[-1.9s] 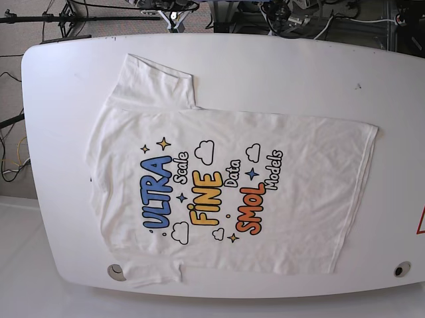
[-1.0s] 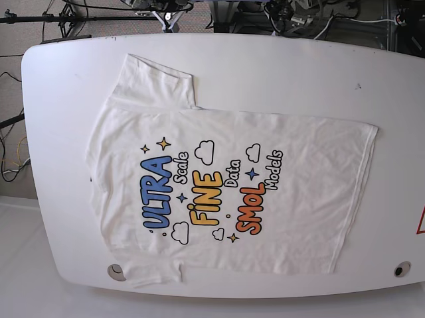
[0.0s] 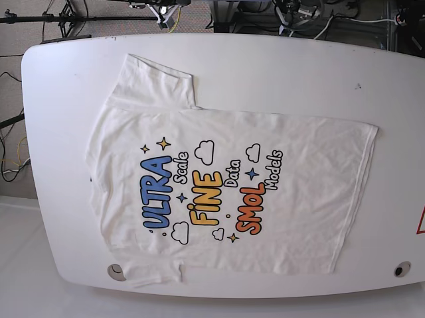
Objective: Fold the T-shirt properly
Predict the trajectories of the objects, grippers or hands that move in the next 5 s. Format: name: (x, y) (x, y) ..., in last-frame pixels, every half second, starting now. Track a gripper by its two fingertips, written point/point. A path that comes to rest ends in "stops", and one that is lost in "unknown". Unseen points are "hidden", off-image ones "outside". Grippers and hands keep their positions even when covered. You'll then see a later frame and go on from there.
robot's left gripper: (284, 11)/(284, 11) (294, 14)/(293, 13) (288, 14)/(288, 14) (290, 10)/(290, 10) (295, 18)/(295, 17) (303, 21)/(303, 21) (329, 22)/(329, 22) (336, 26)/(336, 26) (355, 25)/(354, 25) (352, 32)/(351, 32) (348, 38)/(348, 38)
robot's right gripper: (189, 4)/(188, 4) (179, 3)/(178, 3) (174, 12)/(173, 12) (167, 12)/(166, 12) (163, 21)/(163, 21) (158, 16)/(158, 16) (142, 11)/(141, 11) (124, 13)/(124, 13) (120, 13)/(119, 13) (99, 15)/(98, 15) (102, 31)/(102, 31)

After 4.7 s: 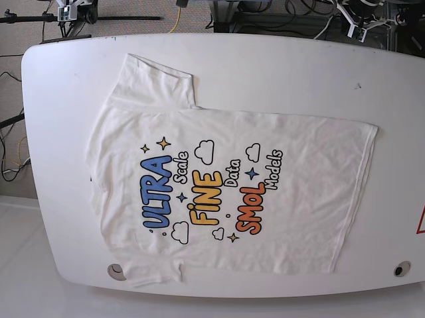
robot's left gripper: (347, 35)/(347, 35) (349, 36)/(349, 36) (367, 47)/(353, 42) (373, 67)/(357, 62) (374, 69)/(360, 64) (378, 68)/(363, 64) (378, 71)/(363, 67) (377, 73)/(362, 69) stops
robot's right gripper: (94, 22)/(93, 22) (112, 33)/(111, 33) (109, 44)/(88, 47) (108, 65)/(86, 68) (113, 68)/(92, 69) (115, 64)/(96, 63) (114, 79)/(98, 76) (115, 88)/(100, 85) (124, 89)/(110, 86) (136, 90)/(123, 87) (136, 88)/(123, 85)

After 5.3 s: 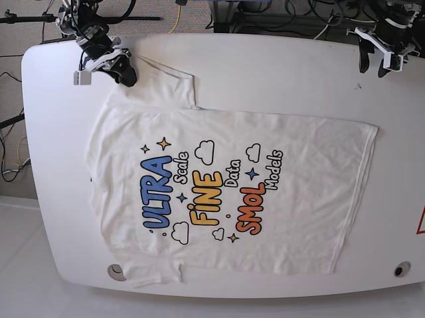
robot's left gripper: (380, 76)/(364, 72) (388, 81)/(373, 80) (396, 91)/(380, 91) (400, 92)/(386, 95) (393, 96)/(382, 100) (391, 101)/(379, 106) (390, 105)/(380, 111) (379, 113)/(369, 118) (368, 120)/(357, 124) (362, 124)/(351, 128) (362, 126)/(352, 130)

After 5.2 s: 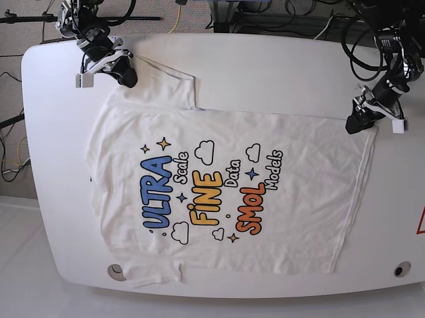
white printed T-shirt: (220, 184) (220, 184) (220, 184) (220, 184) (220, 184) (220, 183) (222, 167) (224, 141) (225, 134) (230, 127) (228, 133)
robot's left gripper: (364, 126)/(353, 130) (364, 128)/(354, 132) (363, 129)/(353, 133) (355, 128)/(355, 128) (350, 129)/(350, 129) (350, 127)/(349, 127) (358, 110)/(358, 110) (364, 85)/(364, 85) (366, 66)/(366, 66) (378, 63)/(378, 63) (380, 75)/(380, 75)
robot's right gripper: (132, 83)/(132, 83) (132, 83)/(132, 83) (133, 83)/(132, 83) (134, 83)/(133, 83) (134, 84)/(133, 84) (133, 84)/(132, 84) (121, 71)/(121, 71) (118, 47)/(117, 47) (113, 41)/(113, 41) (109, 41)/(108, 41) (104, 50)/(103, 50)

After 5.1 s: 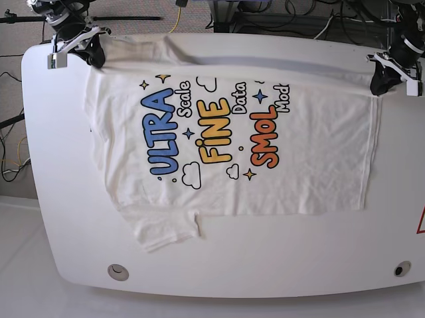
robot's left gripper: (379, 90)/(379, 90) (384, 95)/(384, 95) (384, 108)/(383, 108) (385, 115)/(385, 115) (390, 117)/(389, 117) (398, 126)/(397, 126) (406, 124)/(394, 124) (385, 122)/(376, 124) (381, 128)/(371, 128) (386, 104)/(375, 105) (388, 82)/(372, 84)
robot's right gripper: (101, 63)/(100, 63) (108, 81)/(108, 81) (121, 101)/(121, 101) (129, 121)/(128, 121) (121, 128)/(120, 128) (120, 137)/(119, 137) (126, 131)/(116, 133) (132, 126)/(125, 127) (135, 123)/(129, 124) stops

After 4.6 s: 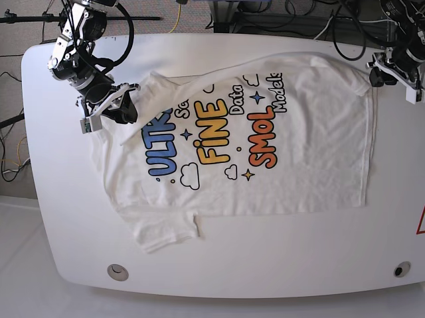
robot's left gripper: (386, 93)/(375, 94) (385, 79)/(369, 81) (370, 93)/(353, 93) (372, 96)/(355, 96) (379, 93)/(362, 95) (375, 88)/(359, 90) (373, 89)/(357, 91) (369, 96)/(353, 97) (369, 95)/(353, 97) (365, 98)/(360, 98) (363, 95)/(362, 95)

